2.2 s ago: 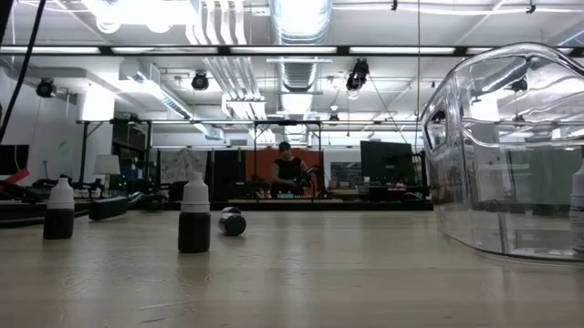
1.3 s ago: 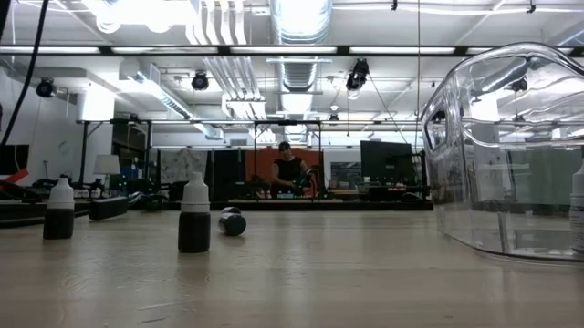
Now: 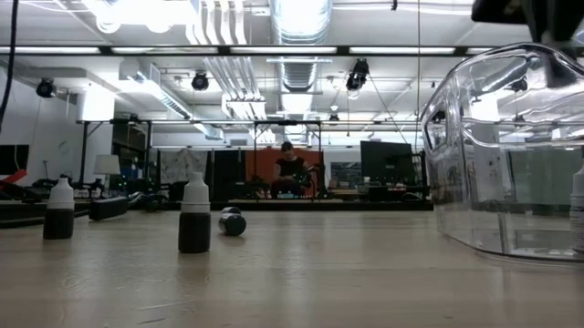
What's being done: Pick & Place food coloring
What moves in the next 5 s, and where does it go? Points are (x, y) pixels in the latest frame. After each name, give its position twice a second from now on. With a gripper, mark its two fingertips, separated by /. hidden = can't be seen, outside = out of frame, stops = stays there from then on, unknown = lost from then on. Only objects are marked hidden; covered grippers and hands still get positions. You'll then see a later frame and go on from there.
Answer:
red food coloring bottle: (558, 57) hidden hidden hidden hidden hidden hidden hidden hidden hidden (558, 212)
right gripper: (546, 66)/(568, 64) (578, 136)/(581, 132) (582, 169)/(582, 164) (582, 178)/(582, 173) (582, 178)/(582, 172) (582, 178)/(582, 171) (582, 174)/(582, 168) (582, 164)/(582, 157) (582, 168)/(582, 159) (582, 174)/(582, 163) (582, 181)/(582, 168)

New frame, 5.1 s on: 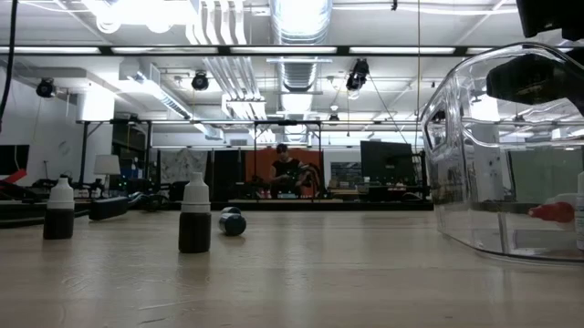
left gripper: outside outside (245, 45)/(274, 16) (237, 79)/(269, 55) (222, 136)/(261, 121) (216, 173)/(258, 160) (215, 198)/(257, 183) (214, 222)/(256, 206) (217, 220)/(261, 204) (220, 220)/(265, 206) (221, 220)/(255, 208)
right gripper: (582, 182)/(582, 169) (540, 86)/(574, 67) outside outside outside outside outside outside outside outside outside

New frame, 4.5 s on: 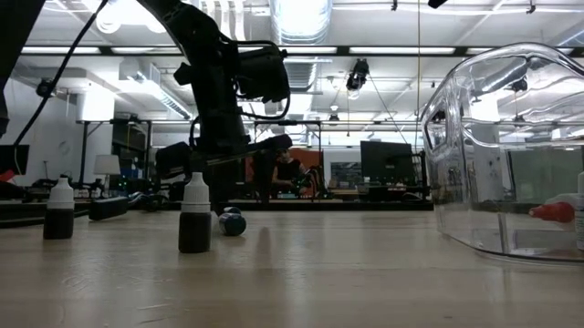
dark blue food coloring bottle: (231, 216) (231, 216) (231, 216) (248, 203) (304, 134) hidden hidden hidden hidden hidden hidden
left gripper: (220, 220)/(265, 206) (221, 220)/(255, 208) (224, 220)/(245, 212) (242, 207)/(257, 201) (298, 138)/(310, 131) outside outside outside outside outside outside

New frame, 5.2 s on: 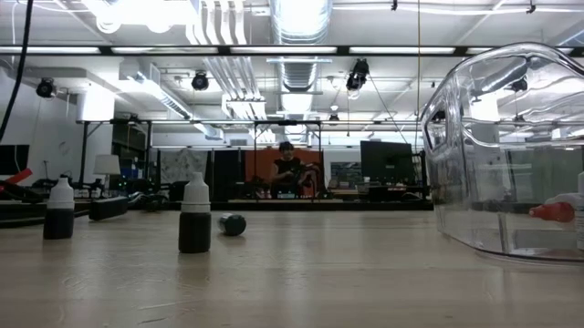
dark blue food coloring bottle: hidden hidden hidden (553, 16) (556, 49) (560, 91) (564, 132) (582, 182) (579, 213) hidden hidden
right gripper: outside outside outside (538, 38)/(563, 27) (542, 71)/(567, 61) (546, 112)/(572, 103) (550, 152)/(577, 145) (579, 202)/(582, 193) (568, 224)/(582, 217) (573, 179)/(582, 169) (542, 76)/(582, 63)

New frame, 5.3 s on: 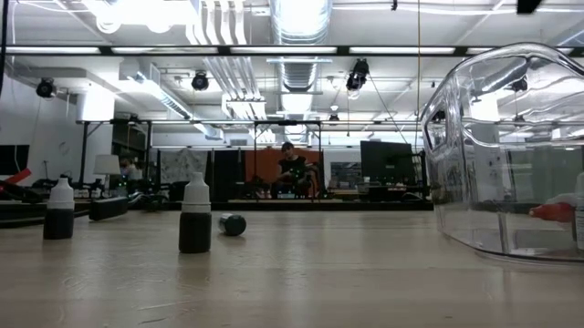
dark green food coloring bottle: (233, 224) (233, 224) (233, 224) (233, 224) (233, 224) (233, 224) (233, 224) (233, 224) (233, 224) (240, 216) (260, 168)
left gripper: outside outside outside (212, 167)/(279, 147) (212, 213)/(280, 190) (214, 238)/(276, 204) (214, 238)/(273, 207) (215, 238)/(262, 214) (220, 236)/(250, 221) (231, 226)/(251, 214) (251, 177)/(269, 167)

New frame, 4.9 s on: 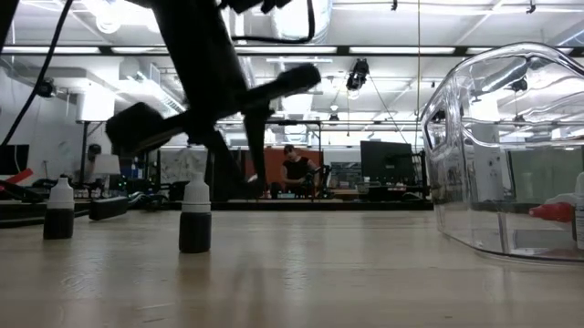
dark green food coloring bottle: (254, 187) (277, 113) hidden hidden hidden hidden hidden hidden hidden hidden hidden
left gripper: (245, 195)/(264, 186) (268, 121)/(284, 111) outside outside outside outside outside outside outside outside outside

